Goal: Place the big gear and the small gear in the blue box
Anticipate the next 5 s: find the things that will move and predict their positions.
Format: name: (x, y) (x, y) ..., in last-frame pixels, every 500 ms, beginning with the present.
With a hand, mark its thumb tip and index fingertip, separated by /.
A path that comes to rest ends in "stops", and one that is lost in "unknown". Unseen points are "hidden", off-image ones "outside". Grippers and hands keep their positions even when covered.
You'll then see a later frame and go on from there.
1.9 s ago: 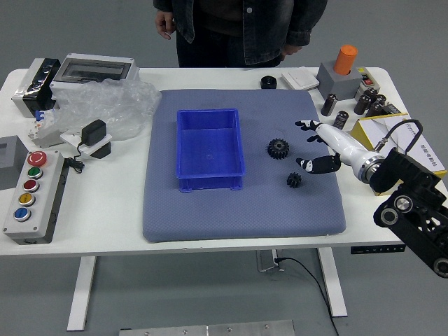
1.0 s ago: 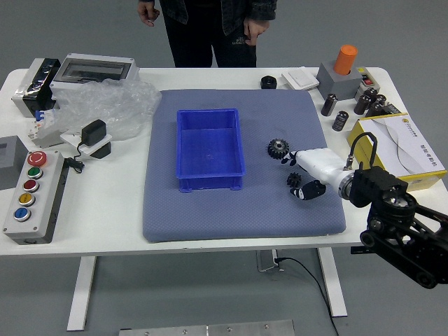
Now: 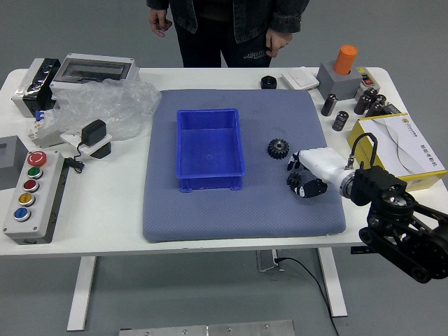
small black gear: (294, 181) (294, 181) (294, 181) (294, 181) (294, 180) (296, 182) (295, 181) (296, 182) (297, 182) (296, 182) (294, 169)
white five-fingered robot hand: (295, 190)/(288, 169) (294, 187)/(289, 172) (294, 189)/(289, 175) (294, 189)/(288, 175) (293, 187)/(288, 173) (295, 190)/(290, 176) (294, 188)/(289, 173) (295, 188)/(290, 175) (297, 189)/(292, 176) (296, 188)/(291, 175) (294, 177)/(290, 163)

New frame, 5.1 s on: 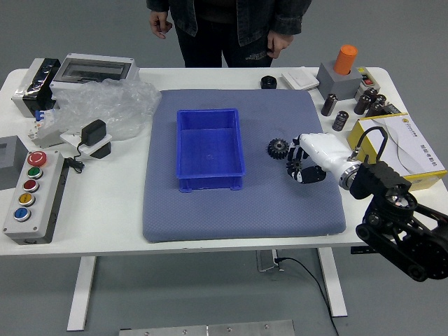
small black gear: (294, 166) (267, 132) (219, 130) (211, 153) (205, 161) stops
black round cap: (269, 83) (269, 83) (269, 83) (269, 83) (269, 83) (269, 83) (299, 55) (346, 94) (351, 114) stops
white five-fingered robot hand: (294, 174)/(289, 160) (267, 141)/(262, 125) (219, 139)/(214, 123) (209, 151)/(208, 129) (222, 137)/(225, 104) (258, 141)/(263, 111) (279, 152)/(283, 126) (275, 156)/(280, 131) (268, 160)/(274, 137) (267, 160)/(274, 140) (270, 155)/(274, 138)
human hand on the left: (165, 31)/(164, 39) (165, 31)/(165, 39) (165, 30)/(164, 38) outside (157, 6)/(155, 10) (172, 15)/(172, 22) (179, 11)/(179, 19) (177, 14)/(177, 21) (180, 12)/(180, 20) (182, 16)/(182, 23) (181, 19)/(181, 26)
human hand on the right: (274, 57)/(269, 54) (273, 57)/(269, 54) (272, 58)/(268, 55) (268, 57)/(263, 54) (276, 55)/(278, 53) (266, 69)/(277, 80) (292, 45)/(307, 60) (343, 85)/(352, 101) (349, 107)/(354, 122) (331, 101)/(342, 117) (328, 110)/(334, 125)

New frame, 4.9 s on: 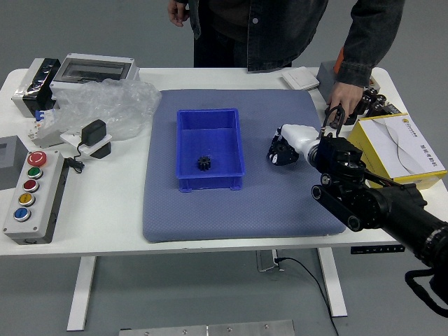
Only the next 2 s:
big black gear: (279, 150) (282, 142) (272, 118) (223, 114) (203, 132)
white five-fingered robot hand: (270, 157)/(274, 139) (274, 149)/(277, 132) (264, 124)/(267, 106) (217, 123)/(217, 103) (198, 140)/(197, 120)
human hand on the left: (181, 19)/(181, 27) (181, 19)/(181, 26) (182, 18)/(182, 26) (173, 19)/(173, 27) (153, 16)/(154, 24)
human hand on the right: (328, 109)/(334, 125) (331, 113)/(334, 126) (329, 104)/(337, 116) (306, 81)/(313, 93) (223, 60)/(230, 56)

